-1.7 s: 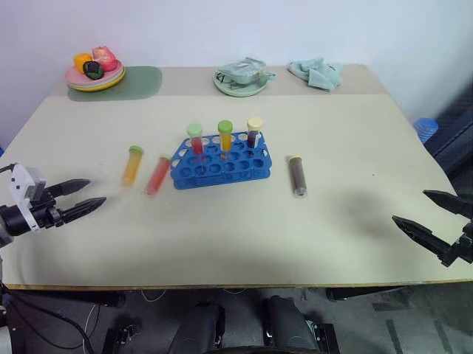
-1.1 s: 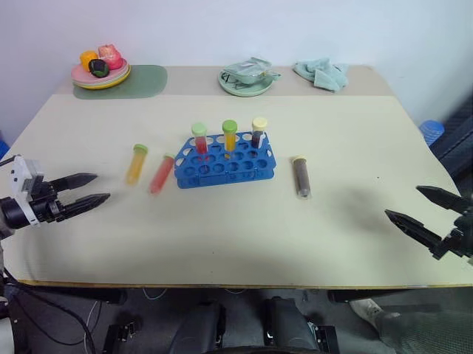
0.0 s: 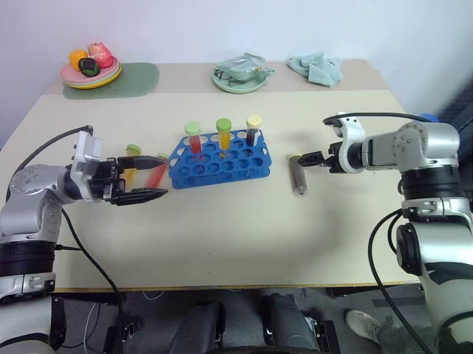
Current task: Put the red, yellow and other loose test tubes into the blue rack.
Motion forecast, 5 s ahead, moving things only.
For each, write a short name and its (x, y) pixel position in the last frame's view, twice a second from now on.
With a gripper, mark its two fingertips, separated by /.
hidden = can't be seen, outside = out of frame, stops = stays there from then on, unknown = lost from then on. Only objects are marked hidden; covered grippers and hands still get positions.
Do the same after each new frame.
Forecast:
dark brown test tube with cream cap: (298, 175) (296, 173) (294, 170) (273, 129) (250, 133) (240, 139) (247, 138) (251, 139) (252, 143) (254, 147) (258, 151)
left gripper: (166, 161)/(169, 191) (172, 167)/(173, 197) (177, 172)/(178, 202) (159, 161)/(166, 187) (141, 150)/(156, 172) (132, 147)/(149, 168) (132, 147)/(149, 168) (132, 148)/(149, 169) (133, 146)/(150, 168) (130, 144)/(141, 160) (125, 141)/(131, 150)
right gripper: (297, 162)/(301, 157) (288, 163)/(293, 157) (279, 164)/(285, 158) (260, 116)/(275, 108) (240, 119)/(256, 113) (230, 127)/(247, 123) (239, 123)/(256, 122) (244, 124)/(262, 123) (244, 130)/(264, 127) (256, 144)/(274, 127) (272, 161)/(287, 126)

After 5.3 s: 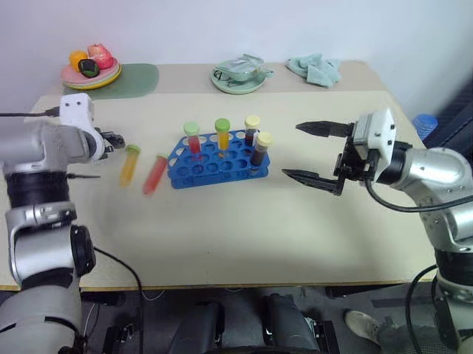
yellow test tube with green cap: (129, 165) (134, 162) (133, 154) (148, 124) (205, 121) (230, 140) (238, 143) (231, 153) (228, 159) stops
left gripper: (123, 139)/(124, 145) (134, 145)/(138, 150) (141, 148)/(142, 152) (153, 118)/(158, 124) (202, 111)/(217, 117) (229, 132)/(240, 140) (237, 133)/(249, 142) (234, 134)/(250, 150) (225, 119)/(247, 138) (161, 96)/(191, 102) (135, 145)/(160, 144)
right gripper: (281, 170)/(295, 126) (275, 169)/(282, 122) (273, 169)/(282, 123) (274, 171)/(285, 128) (279, 176)/(301, 144) (286, 184)/(314, 155) (287, 182)/(319, 155) (288, 181)/(320, 153) (290, 183)/(322, 155) (299, 201)/(323, 169) (300, 198)/(322, 166)

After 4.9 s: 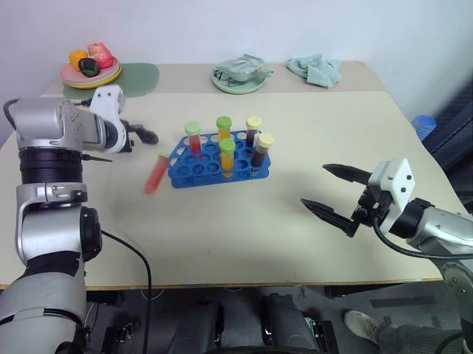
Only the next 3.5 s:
red test tube with pale green cap: (157, 174) (159, 173) (160, 171) (158, 170) (167, 142) (187, 119) (203, 140) (208, 147)
left gripper: (133, 142)/(158, 140) (145, 156)/(169, 158) (152, 159)/(171, 162) (156, 159)/(170, 162) (166, 126)/(179, 131) (187, 98)/(199, 104) (205, 121)/(216, 129) (210, 130)/(221, 140)
right gripper: (300, 198)/(322, 166) (300, 198)/(323, 166) (301, 199)/(324, 167) (300, 199)/(324, 167) (299, 201)/(324, 171) (299, 205)/(324, 175) (306, 205)/(335, 176) (307, 201)/(338, 173)

